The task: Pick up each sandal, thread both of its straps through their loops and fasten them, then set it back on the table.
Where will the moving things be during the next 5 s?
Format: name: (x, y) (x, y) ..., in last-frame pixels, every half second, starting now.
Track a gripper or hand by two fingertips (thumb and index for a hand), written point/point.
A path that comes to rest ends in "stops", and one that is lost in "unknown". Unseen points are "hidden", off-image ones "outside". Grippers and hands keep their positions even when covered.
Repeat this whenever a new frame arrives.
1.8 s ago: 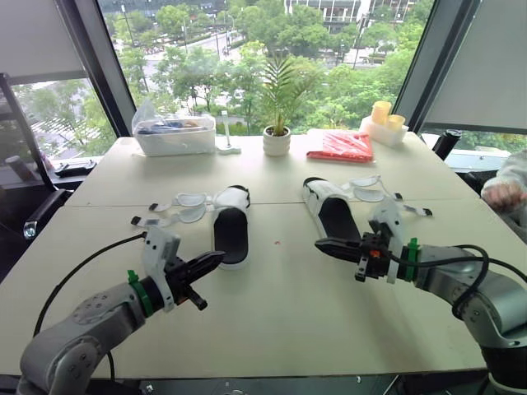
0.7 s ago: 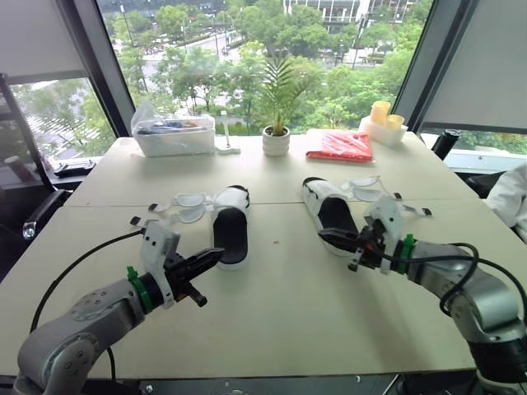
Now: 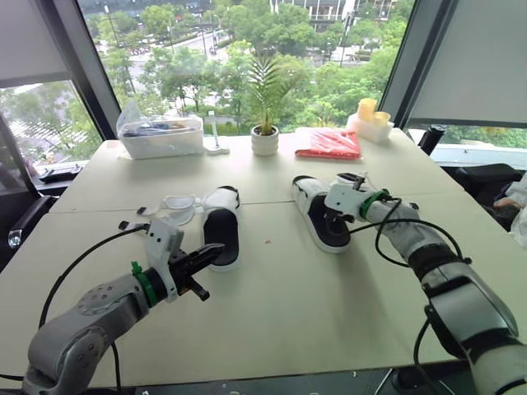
white and black sandal: (321, 211) (319, 211) (316, 238) (313, 265) (310, 279) stops
left gripper: (225, 245)/(223, 249) (225, 244)/(223, 247) (225, 237)/(223, 241) (225, 231)/(224, 235) (229, 235)/(227, 238) (241, 257)/(240, 260) (254, 268)/(253, 271) (267, 273)/(267, 277) (280, 277)/(280, 282) (285, 280)/(285, 285) (285, 280)/(285, 285)
right gripper: (315, 211)/(334, 194) (314, 208)/(320, 200) (308, 234)/(313, 230) (303, 259)/(307, 260) (301, 270)/(304, 272) (302, 256)/(306, 253) (308, 248)/(313, 240) (318, 243)/(324, 230) (328, 239)/(335, 221) (310, 222)/(313, 218) (289, 206)/(292, 204)
human hand: (495, 203)/(499, 207) outside outside outside (516, 158)/(522, 170) outside outside outside (515, 163)/(515, 177) stops

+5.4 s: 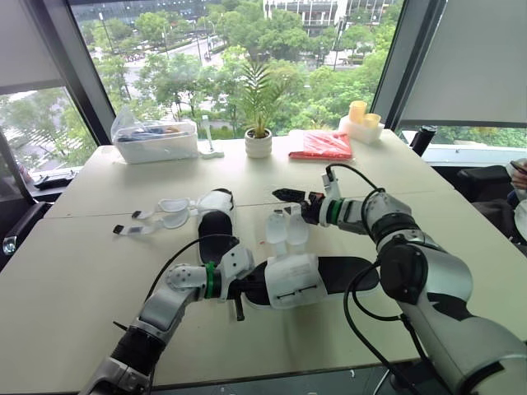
white and black sandal: (310, 280) (312, 279) (313, 278) (314, 278) (314, 279) (319, 280) stops
left gripper: (285, 281)/(285, 286) (287, 283)/(287, 287) (289, 284)/(289, 289) (290, 286)/(290, 291) (290, 287)/(290, 292) (293, 289)/(293, 294) stops
right gripper: (272, 193)/(275, 192) (278, 225)/(281, 223) (284, 256)/(287, 254) (302, 299)/(297, 286) (337, 359)/(311, 319) (348, 341)/(343, 303) (316, 347)/(319, 331) (301, 303)/(304, 300) (298, 259)/(301, 256) (297, 255)/(300, 252) (302, 257)/(304, 255)
human hand: (515, 165)/(513, 179) (517, 168)/(515, 181) (519, 172)/(517, 184) (520, 174)/(519, 186) (521, 175)/(520, 188) outside outside outside outside outside outside

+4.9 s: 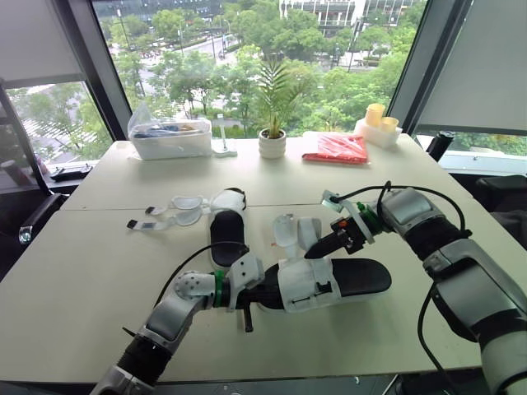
white and black sandal: (321, 281) (322, 283) (328, 288) (331, 289) (332, 290) (331, 288) (328, 285) (326, 283) (324, 281) (327, 282) (330, 284)
right gripper: (304, 258)/(306, 255) (297, 259)/(300, 257) (300, 271)/(302, 268) (305, 280)/(306, 273) (332, 291)/(330, 267) (339, 308)/(341, 285) (321, 327)/(328, 312) (320, 334)/(326, 326) (324, 339)/(326, 336) (327, 316)/(329, 313) (331, 293)/(333, 289)

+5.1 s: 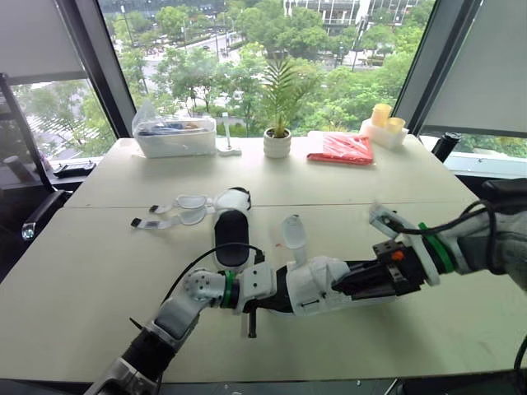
right gripper: (332, 288)/(333, 285) (319, 270)/(322, 267) (312, 266)/(317, 247) (314, 256)/(324, 236) (315, 235)/(326, 216) (296, 240)/(308, 230) (249, 235)/(252, 232) (252, 210)/(254, 208) (271, 239)/(273, 237) (298, 312)/(298, 287) (313, 342)/(313, 311)

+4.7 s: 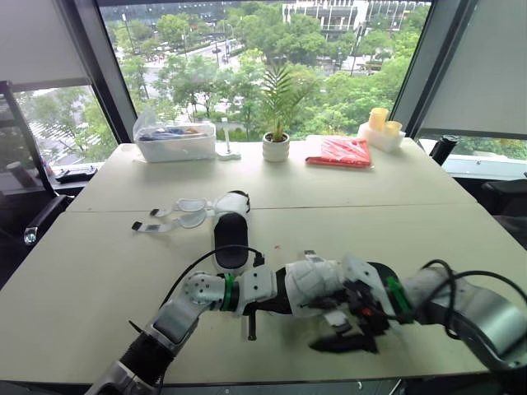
right gripper: (309, 346)/(308, 305) (316, 339)/(317, 315) (324, 333)/(326, 326) (303, 287)/(305, 284) (290, 262)/(293, 259) (293, 266)/(295, 264) (290, 275)/(292, 273) (287, 279)/(289, 277) (289, 281)/(292, 278) (293, 280)/(295, 278) (293, 283)/(296, 280)

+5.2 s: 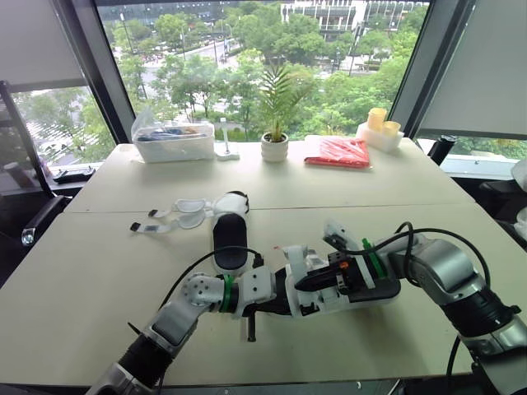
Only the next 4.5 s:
right gripper: (294, 287)/(296, 285) (295, 289)/(297, 286) (294, 287)/(296, 285) (294, 295)/(296, 291) (318, 316)/(313, 286) (327, 330)/(320, 287) (319, 337)/(320, 298) (312, 344)/(319, 310) (304, 350)/(310, 320) (307, 333)/(310, 323)

